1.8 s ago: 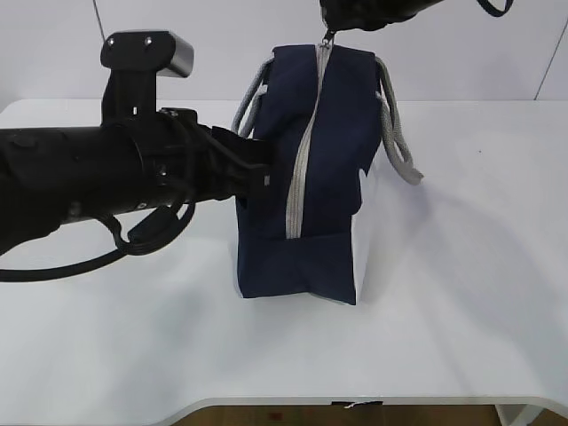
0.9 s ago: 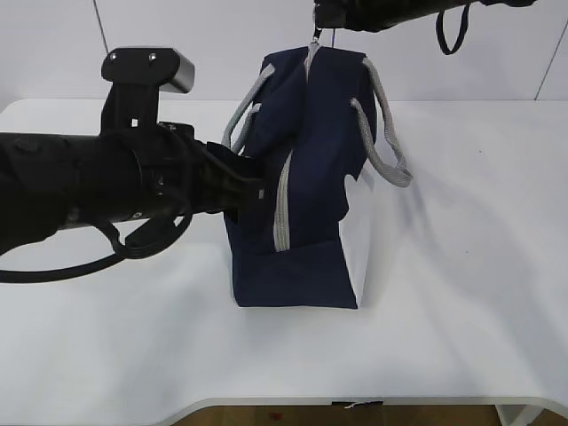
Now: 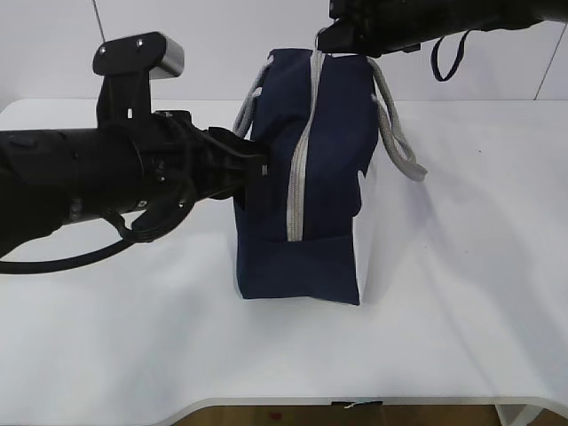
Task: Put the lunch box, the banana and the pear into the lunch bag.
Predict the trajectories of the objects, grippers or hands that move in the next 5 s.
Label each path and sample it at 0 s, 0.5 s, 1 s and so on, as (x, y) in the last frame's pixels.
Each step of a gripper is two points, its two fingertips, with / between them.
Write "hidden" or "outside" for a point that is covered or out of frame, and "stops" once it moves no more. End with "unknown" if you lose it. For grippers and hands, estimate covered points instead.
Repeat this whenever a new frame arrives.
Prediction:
navy lunch bag with grey zipper: (307, 173) (306, 179) (305, 179) (305, 178) (304, 178) (304, 178) (304, 178) (304, 178) (303, 178) (303, 177) (304, 161)
robot's left gripper: (260, 155)/(267, 155) (190, 64)/(230, 45) outside (209, 14)/(239, 0) (228, 24)/(256, 9) (244, 47)/(270, 32) (254, 61)/(282, 43) (261, 63)/(286, 45) (270, 60)/(281, 52) (280, 58)/(281, 57) (288, 34)/(289, 33)
robot's right gripper: (329, 46)/(329, 46) (315, 44)/(315, 44) (320, 38)/(320, 38) (323, 34)/(323, 34) (324, 33)/(325, 33) (324, 33)/(325, 33) (325, 32)/(325, 32) (325, 32)/(325, 32) (325, 32)/(325, 32) (325, 32)/(325, 32) (333, 29)/(334, 29)

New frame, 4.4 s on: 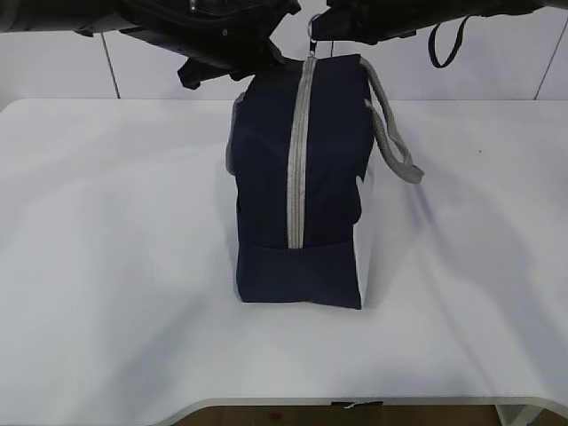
navy lunch bag with grey zipper: (303, 178) (304, 163) (306, 148) (303, 137) (298, 137) (294, 156) (289, 161) (286, 168) stops
robot's left gripper: (277, 59)/(279, 58) (287, 37)/(288, 37) (309, 19)/(310, 18) outside outside (315, 3)/(316, 2) (298, 18)/(299, 17) (274, 36)/(293, 25) (230, 47)/(269, 33) (121, 12)/(163, 13) outside
robot's right gripper: (325, 32)/(325, 32) (330, 30)/(331, 30) (342, 26)/(343, 26) (344, 26)/(344, 26) (337, 22)/(338, 22) outside outside outside outside outside outside

